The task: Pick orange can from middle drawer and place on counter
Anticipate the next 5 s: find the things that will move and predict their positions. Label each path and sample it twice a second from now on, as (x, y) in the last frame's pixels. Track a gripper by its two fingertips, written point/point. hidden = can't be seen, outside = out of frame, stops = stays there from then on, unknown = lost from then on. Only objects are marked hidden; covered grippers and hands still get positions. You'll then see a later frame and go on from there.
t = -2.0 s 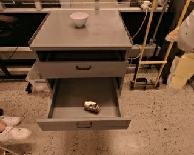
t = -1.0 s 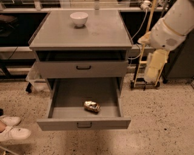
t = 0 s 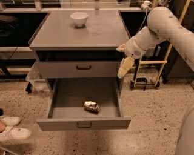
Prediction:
robot gripper with yellow fingers: (119, 77)/(117, 49) (113, 80)/(116, 55) (109, 83)/(115, 60) (109, 87)/(114, 64) (109, 90)/(112, 68) (108, 92)/(110, 71) (104, 92)/(107, 76) (103, 93)/(107, 76) (99, 97)/(105, 79) (95, 101)/(103, 82) (92, 104)/(101, 85)

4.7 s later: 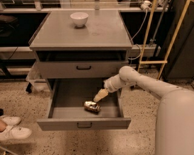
robot gripper with yellow fingers: (95, 101)/(103, 82) (91, 106)/(100, 87) (88, 109)/(98, 90) (86, 111)/(97, 92) (85, 110)/(98, 91) (82, 110)/(95, 92) (78, 111)/(91, 94) (75, 111)/(89, 95) (77, 106)/(93, 94) (77, 106)/(92, 95) (78, 107)/(92, 95)

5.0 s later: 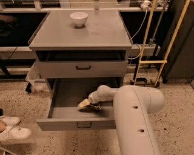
dented orange can: (94, 105) (94, 105) (95, 105) (95, 105) (95, 106) (93, 98) (94, 93) (96, 91) (99, 90) (99, 89) (100, 88)
robot gripper with yellow fingers: (78, 107)/(92, 95) (79, 106)/(92, 96) (81, 104)/(92, 97) (82, 103)/(91, 98) (83, 102)/(91, 98) (82, 93)/(90, 90) (82, 88)/(90, 85) (83, 86)/(91, 82) (85, 85)/(93, 81) (85, 84)/(94, 80) (85, 83)/(94, 79)

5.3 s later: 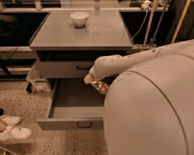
dented orange can: (101, 87) (106, 68) (112, 49) (109, 45) (106, 40) (104, 38) (104, 38) (104, 38) (105, 38) (109, 37) (112, 37)
robot gripper with yellow fingers: (85, 82)/(95, 78) (92, 62)/(103, 58) (100, 42)/(111, 38) (97, 38)/(108, 34) (95, 34)/(105, 31) (93, 31)/(103, 28) (93, 31)/(103, 28) (93, 32)/(104, 28) (93, 32)/(105, 28) (88, 35)/(112, 28) (93, 32)/(121, 24)

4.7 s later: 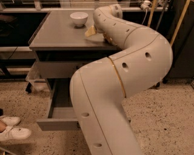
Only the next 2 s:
robot gripper with yellow fingers: (86, 36)/(114, 28) (96, 30)/(125, 23) (107, 24)/(136, 18) (120, 29)/(149, 22) (124, 30)/(153, 24)

